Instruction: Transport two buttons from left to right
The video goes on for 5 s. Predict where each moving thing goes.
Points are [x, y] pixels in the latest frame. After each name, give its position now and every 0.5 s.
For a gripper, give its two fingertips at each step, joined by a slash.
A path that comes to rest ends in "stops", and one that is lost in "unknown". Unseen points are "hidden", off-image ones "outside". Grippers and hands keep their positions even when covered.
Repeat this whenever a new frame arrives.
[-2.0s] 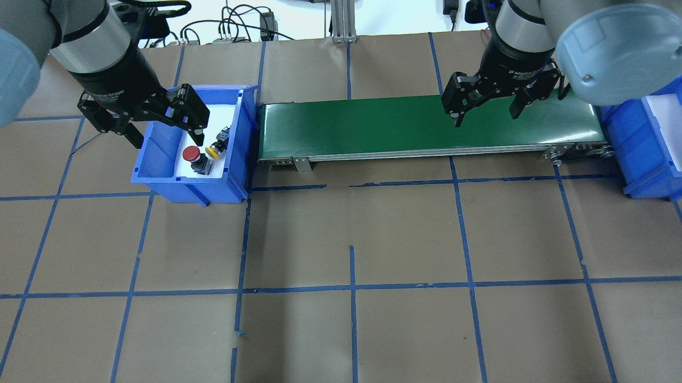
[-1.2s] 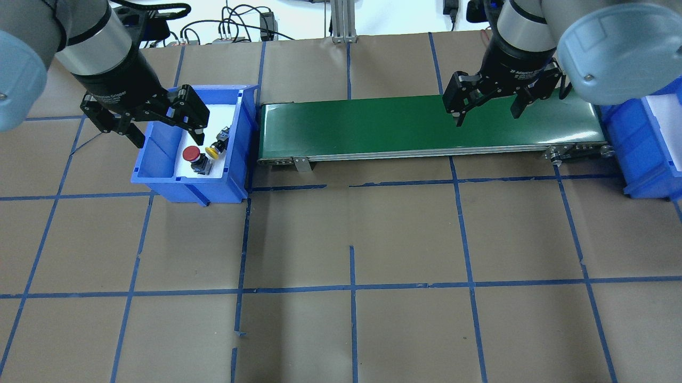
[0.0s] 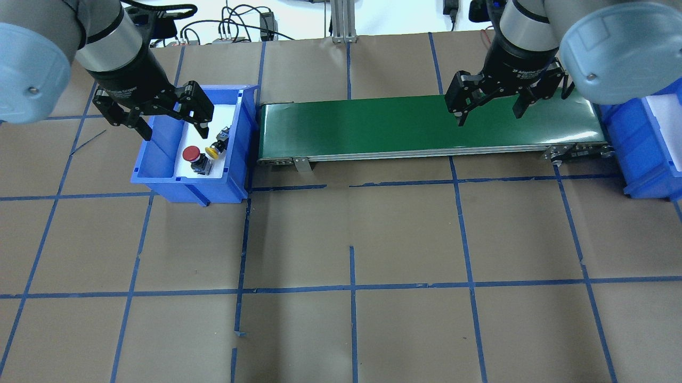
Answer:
red push button: [196, 160] [196, 160] [196, 160] [196, 160] [196, 160] [196, 159] [192, 156] [187, 147] [216, 134] [258, 131] [288, 122]
robot's left gripper: [153, 136]/[205, 134] [163, 123]/[208, 123] [152, 139]/[193, 137] [168, 149]/[206, 145] [178, 151]/[213, 148] [183, 158]/[209, 156] [185, 157]/[201, 155] [176, 146]/[193, 145] [206, 132]/[225, 130] [252, 135]/[271, 130] [282, 121]/[298, 116]

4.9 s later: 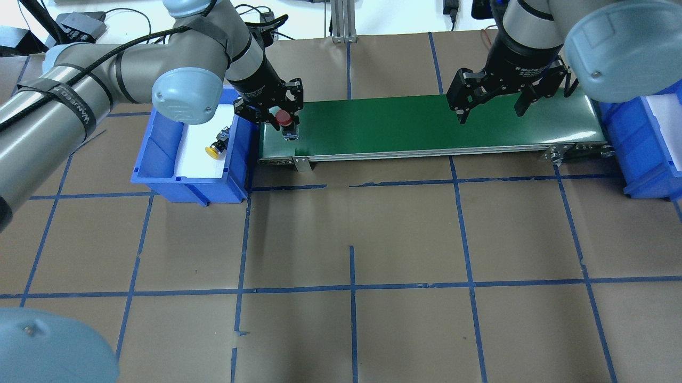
red push button: [287, 124] [292, 112] [293, 117] [297, 119] [302, 119] [308, 119] [313, 118] [319, 118] [325, 118] [331, 118] [337, 117]
robot's left gripper: [279, 125]/[296, 120] [284, 112]/[300, 107] [284, 117]/[300, 111] [275, 121]/[305, 111] [267, 115]/[304, 102] [232, 121]/[276, 114] [179, 132]/[229, 129] [153, 144]/[202, 144] [155, 123]/[199, 129] [173, 119]/[209, 130] [174, 117]/[206, 129]
robot's right gripper: [463, 120]/[516, 113] [462, 120]/[516, 113] [462, 121]/[515, 114] [463, 121]/[516, 114] [463, 121]/[516, 114] [459, 125]/[512, 118] [461, 134]/[513, 126] [459, 129]/[512, 121] [463, 125]/[516, 118] stops

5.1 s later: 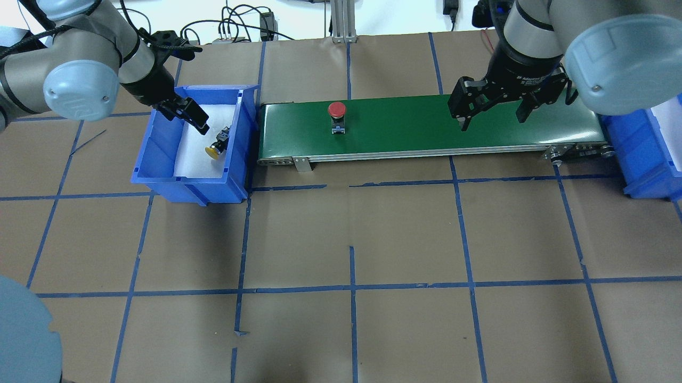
red push button: [338, 117] [343, 117] [349, 117] [355, 117] [360, 116] [367, 116] [372, 116] [378, 116] [384, 116] [389, 115] [395, 115]
yellow push button: [218, 144] [218, 144] [218, 144] [218, 144] [218, 144] [216, 141] [216, 138] [210, 133] [208, 129] [207, 125] [207, 122]
robot's left gripper: [175, 117]/[205, 129] [181, 119]/[207, 133] [191, 133]/[216, 146] [196, 142]/[222, 153] [200, 140]/[223, 149] [206, 142]/[221, 147] [210, 139]/[220, 142] [205, 135]/[215, 138] [184, 134]/[196, 137] [171, 134]/[185, 135] [197, 125]/[214, 124]
robot's right gripper: [464, 126]/[517, 119] [463, 130]/[516, 123] [463, 131]/[515, 123] [463, 130]/[516, 123] [464, 130]/[517, 122] [463, 129]/[516, 121] [463, 129]/[516, 121] [460, 130]/[512, 122] [461, 133]/[513, 125] [462, 120]/[513, 110] [426, 102]/[472, 93]

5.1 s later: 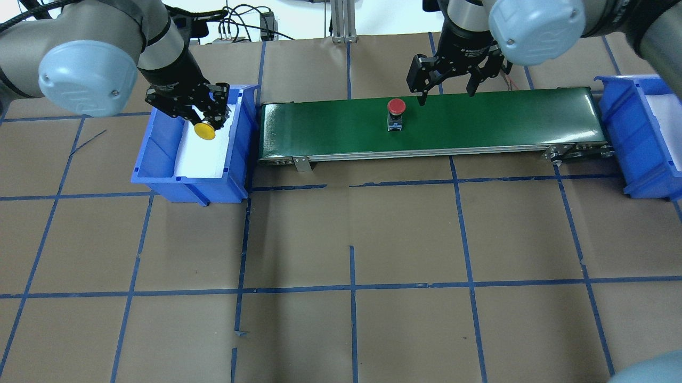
red push button: [395, 115] [401, 114] [408, 114] [426, 108] [463, 94] [501, 81] hidden hidden hidden hidden [675, 135]
yellow push button: [207, 121] [232, 122] [258, 122] [273, 123] [275, 125] [277, 126] [282, 126] [288, 126] [294, 126] [299, 126] [305, 125]
robot's left gripper: [202, 125]/[219, 125] [245, 126]/[261, 124] [266, 129]/[280, 127] [270, 125]/[284, 123] [273, 122]/[286, 120] [273, 127]/[290, 123] [261, 125]/[298, 115] [239, 128]/[282, 119] [167, 137]/[219, 135] [150, 135]/[204, 137] [153, 131]/[206, 132]
robot's right gripper: [421, 102]/[466, 94] [399, 111]/[439, 105] [397, 116]/[435, 110] [399, 117]/[435, 110] [418, 105]/[435, 102] [479, 76]/[498, 74] [642, 61]/[664, 56] outside outside outside outside

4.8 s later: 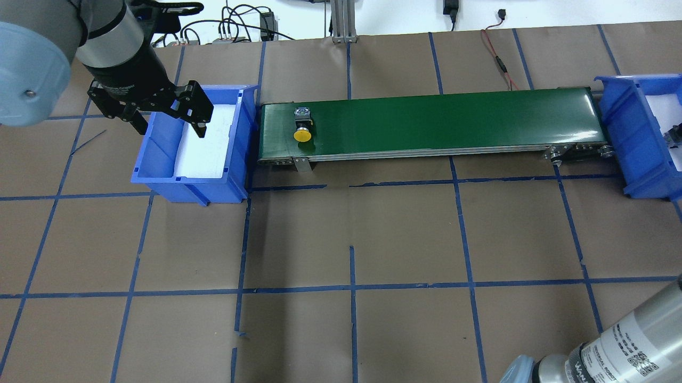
yellow push button: [303, 126] [308, 125] [314, 124] [321, 124] [327, 124] [333, 124] [339, 123] [345, 123] [350, 123] [356, 122] [362, 122]
robot's left gripper: [149, 130]/[202, 132] [155, 132]/[207, 132] [155, 132]/[207, 132] [141, 129]/[197, 131] [150, 140]/[207, 141] [131, 138]/[188, 137] [134, 140]/[190, 140] stops
robot's right gripper: outside outside outside [647, 74]/outside [555, 86]/[601, 79] [522, 127]/[566, 120] [518, 132]/[562, 124] [515, 129]/[559, 120] [514, 131]/[559, 122] [503, 131]/[548, 122] [454, 127]/[500, 118]

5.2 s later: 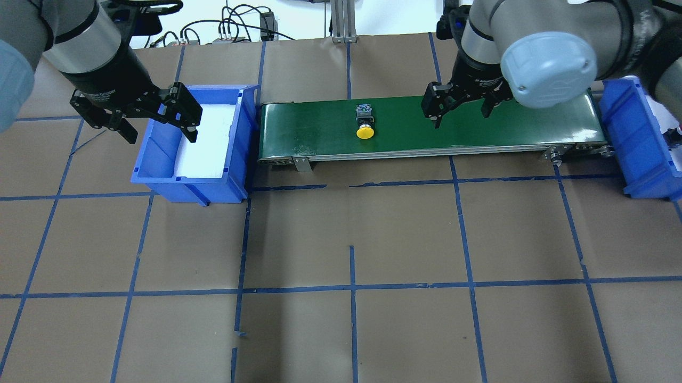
yellow push button: [364, 122] [371, 122] [377, 121] [383, 121] [386, 121] [389, 120] [417, 106] [551, 90] hidden hidden hidden
robot's right gripper: [436, 123]/[481, 113] [390, 100]/[433, 92] [376, 105]/[415, 100] [373, 109]/[412, 105] [373, 114]/[410, 110] [377, 118]/[406, 115] [399, 105]/[415, 103] [521, 78]/[541, 75] outside outside outside

